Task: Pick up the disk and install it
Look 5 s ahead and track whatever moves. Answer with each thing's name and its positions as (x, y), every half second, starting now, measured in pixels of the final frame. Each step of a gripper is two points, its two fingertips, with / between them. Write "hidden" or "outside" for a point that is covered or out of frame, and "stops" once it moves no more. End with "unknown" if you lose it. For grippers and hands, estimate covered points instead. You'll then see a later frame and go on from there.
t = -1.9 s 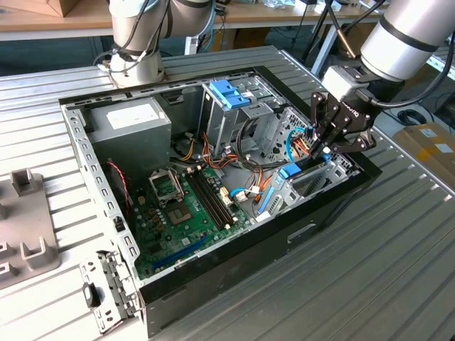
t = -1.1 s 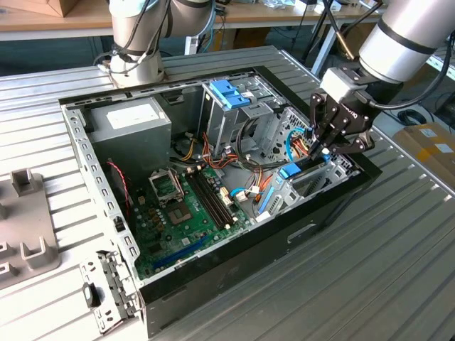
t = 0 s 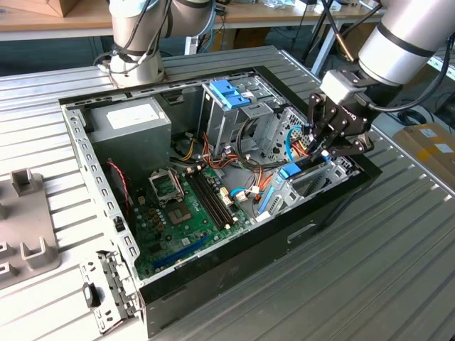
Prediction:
gripper: (314, 152)/(319, 157) (315, 149)/(320, 155) (319, 144)/(324, 150) (319, 143)/(324, 148) (322, 145)/(322, 145) (324, 144)/(324, 144) (328, 143)/(328, 143) (331, 141)/(331, 141) stops

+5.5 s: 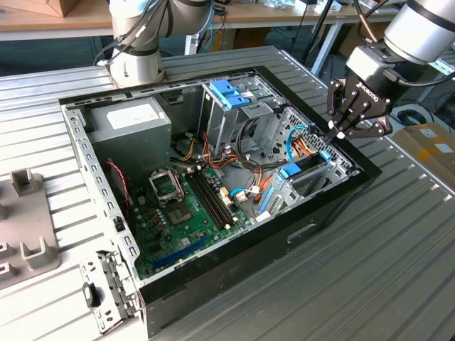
gripper: (332, 140)/(332, 140) (333, 138)/(333, 138) (335, 136)/(335, 136) (336, 134)/(336, 134) (336, 134)/(336, 134) (334, 131)/(338, 136) (331, 127)/(343, 139) (330, 125)/(344, 140) (328, 124)/(342, 139) (326, 121)/(340, 136) (324, 119)/(338, 134)

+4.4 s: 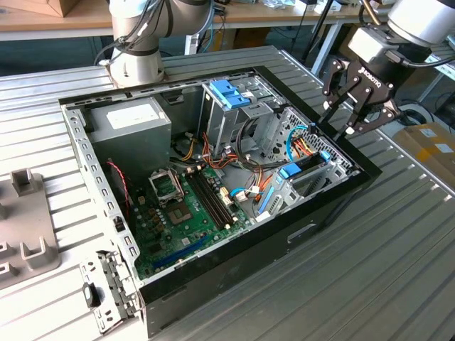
gripper: (326, 122)/(340, 137) (324, 120)/(338, 135) (323, 118)/(336, 133) (321, 117)/(335, 132) (318, 115)/(332, 129) (317, 115)/(330, 130) (315, 116)/(328, 130) (315, 115)/(328, 130) (313, 115)/(327, 130) (310, 116)/(324, 131) (308, 117)/(322, 132)

